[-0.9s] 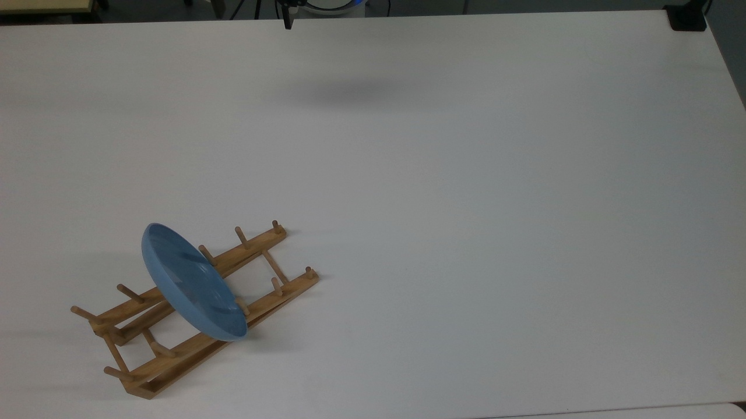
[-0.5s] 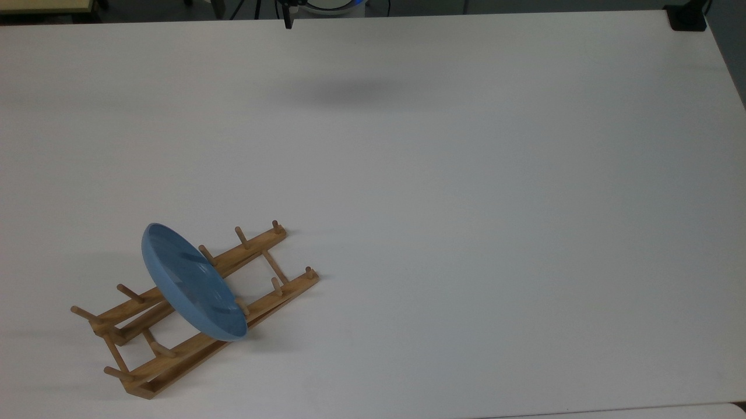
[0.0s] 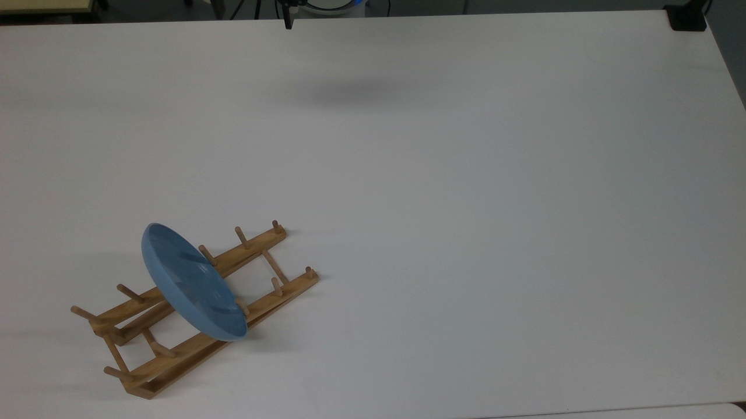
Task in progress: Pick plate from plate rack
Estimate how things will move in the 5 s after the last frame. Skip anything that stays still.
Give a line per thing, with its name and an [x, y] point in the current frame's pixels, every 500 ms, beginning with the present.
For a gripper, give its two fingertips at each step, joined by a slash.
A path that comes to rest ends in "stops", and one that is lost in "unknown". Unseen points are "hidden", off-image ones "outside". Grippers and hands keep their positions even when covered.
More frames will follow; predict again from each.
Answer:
blue plate: [195, 282] [195, 282] [195, 282] [195, 282] [195, 282] [192, 282] [178, 279] [125, 246] [198, 223] [267, 183] [314, 124]
gripper: [224, 19]/[286, 27] [212, 60]/[276, 68] [157, 133]/[226, 146] [140, 205]/[186, 215] [125, 231]/[162, 239] [136, 245]/[149, 248] [119, 238]/[124, 239] [48, 187]/[54, 189] [108, 190]/[113, 192] [211, 168]/[216, 167] [259, 138]/[262, 136]

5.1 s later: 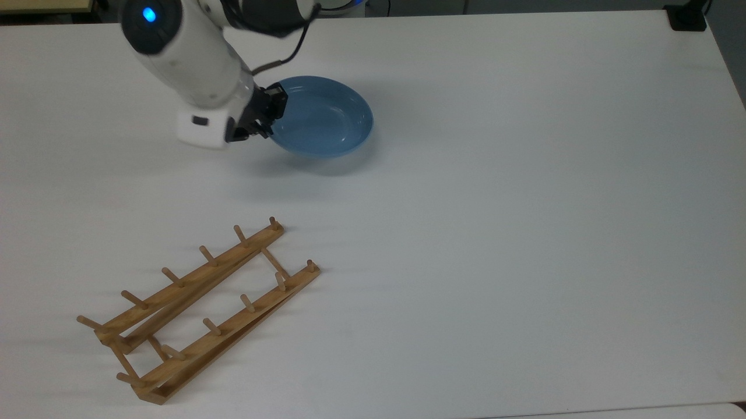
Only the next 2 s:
gripper: [267, 137]/[270, 135] [284, 147]/[286, 145] [263, 158]/[292, 134] [240, 118]/[297, 106] [243, 40]/[307, 42]

